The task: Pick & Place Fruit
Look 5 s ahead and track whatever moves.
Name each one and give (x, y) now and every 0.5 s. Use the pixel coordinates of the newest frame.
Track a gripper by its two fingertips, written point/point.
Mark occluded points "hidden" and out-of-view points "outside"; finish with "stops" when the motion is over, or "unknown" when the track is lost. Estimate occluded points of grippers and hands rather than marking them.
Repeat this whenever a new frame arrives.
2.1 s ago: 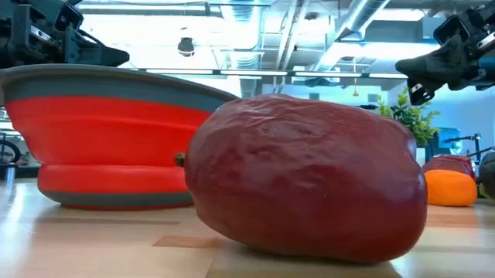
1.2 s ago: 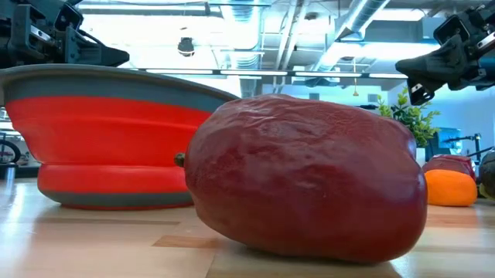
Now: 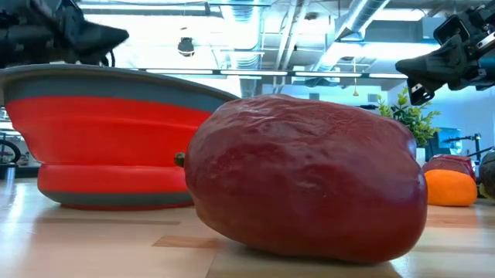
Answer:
robot's left gripper: (130, 35)/(129, 33) (186, 57)/(186, 55) (209, 86)/(204, 100) (207, 109)/(205, 121) (207, 108)/(207, 113) (205, 114)/(206, 118) (208, 118)/(209, 124) (213, 118)/(213, 133) (216, 91)/(217, 100) (201, 49)/(190, 33) (113, 130)/(105, 115)

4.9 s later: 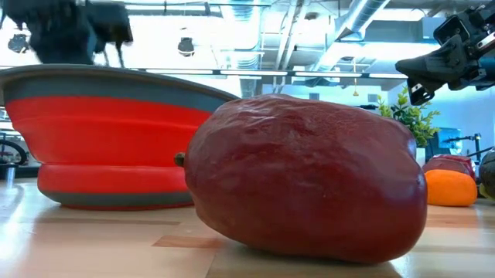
red and gray collapsible bowl: (118, 137) (155, 100) (218, 40) (249, 73) (247, 95) (247, 101) (244, 106) stops
robot's left gripper: (117, 121)/(107, 106) (132, 154)/(132, 146) (218, 60)/(218, 59) (243, 65)/(243, 65) (233, 85)/(234, 84) (234, 91)/(235, 90) (230, 99)/(231, 98) (229, 100)/(234, 97) (213, 67)/(220, 61) (201, 14)/(200, 4) (183, 29)/(181, 19)

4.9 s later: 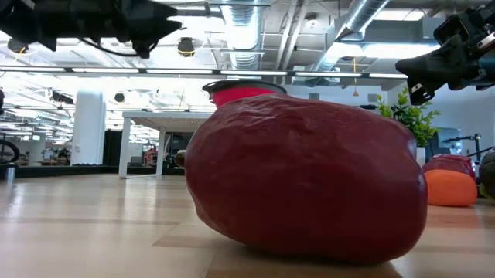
robot's left gripper: (183, 26)/(180, 15) (184, 30)/(182, 20) (183, 31)/(183, 22) (183, 31)/(183, 22) (183, 31)/(183, 23) (185, 35)/(185, 27) (189, 46)/(190, 39) stops
robot's right gripper: (397, 67)/(396, 68) (401, 20)/(400, 20) (375, 17)/(369, 25) (327, 81)/(321, 93) (324, 149)/(329, 150) (320, 162)/(324, 161) (326, 155)/(326, 154) (305, 126)/(305, 129) (321, 118)/(309, 119) (339, 150)/(304, 149) (328, 163)/(297, 157)

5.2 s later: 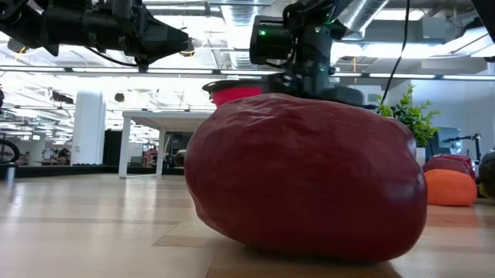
yellow bell pepper: hidden hidden hidden hidden hidden (247, 101) (240, 75) (240, 74) (237, 72) (227, 53) hidden
orange tangerine: (448, 188) (448, 188) (458, 188) (482, 190) (487, 191) stops
robot's left gripper: (189, 46)/(189, 38) (189, 46)/(190, 38) (189, 46)/(190, 38) (189, 48)/(189, 39) (189, 47)/(189, 39) (192, 31)/(187, 21) (235, 64)/(230, 50) (239, 73)/(236, 61) (238, 77)/(233, 65) (231, 54)/(227, 37) (241, 63)/(249, 61)
robot's right gripper: (313, 158)/(291, 156) (304, 108)/(286, 116) (331, 137)/(303, 142) (314, 162)/(290, 164) (295, 160)/(277, 160) (249, 84)/(251, 99) (243, 67)/(247, 83) (243, 68)/(247, 84) (249, 93)/(252, 107) (272, 125)/(276, 138) (260, 95)/(266, 112)

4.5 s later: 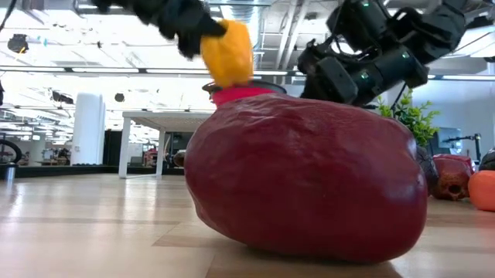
dark avocado: (415, 171) (415, 171) (415, 171) (415, 171) (415, 171) (415, 171) (415, 171) (415, 171) hidden (396, 128) (280, 75)
reddish-brown pomegranate: (449, 179) (449, 179) (449, 179) (449, 179) (449, 179) (449, 179) (449, 179) (449, 179) (460, 180) stops
robot's left gripper: (231, 54)/(227, 37) (241, 63)/(249, 61) (240, 95)/(249, 93) (236, 101)/(247, 100) (237, 97)/(249, 96) (238, 81)/(250, 79) (240, 39)/(247, 33) (233, 35)/(228, 13) (219, 67)/(214, 41) (216, 63)/(215, 43) (207, 89)/(214, 88)
robot's right gripper: (272, 125)/(276, 138) (260, 95)/(266, 112) (260, 95)/(266, 111) (260, 95)/(266, 111) (259, 95)/(266, 111) (259, 95)/(266, 111) (259, 82)/(268, 96) (345, 69)/(338, 94) (400, 186)/(396, 186) (390, 179)/(391, 184) (241, 54)/(251, 69)

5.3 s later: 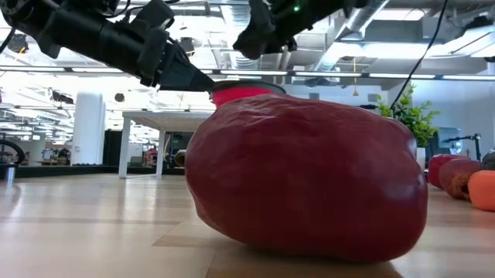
dark avocado: (251, 45) (274, 66) (273, 74) (273, 81) (274, 84) hidden hidden hidden hidden hidden hidden
robot's left gripper: (207, 89)/(215, 86) (206, 92)/(217, 79) (206, 90)/(217, 75) (206, 90)/(217, 75) (206, 90)/(217, 75) (206, 90)/(217, 75) (206, 90)/(217, 75) (216, 78)/(208, 51) (285, 112)/(250, 91) (343, 109)/(275, 116) (375, 148)/(310, 134)
robot's right gripper: (236, 46)/(247, 52) (259, 70)/(270, 73) (254, 87)/(265, 90) (255, 89)/(267, 93) (258, 93)/(269, 96) (257, 93)/(272, 97) (257, 61)/(271, 64) (287, 50)/(294, 47) (364, 35)/(377, 52) outside/(384, 26) outside/(381, 16)

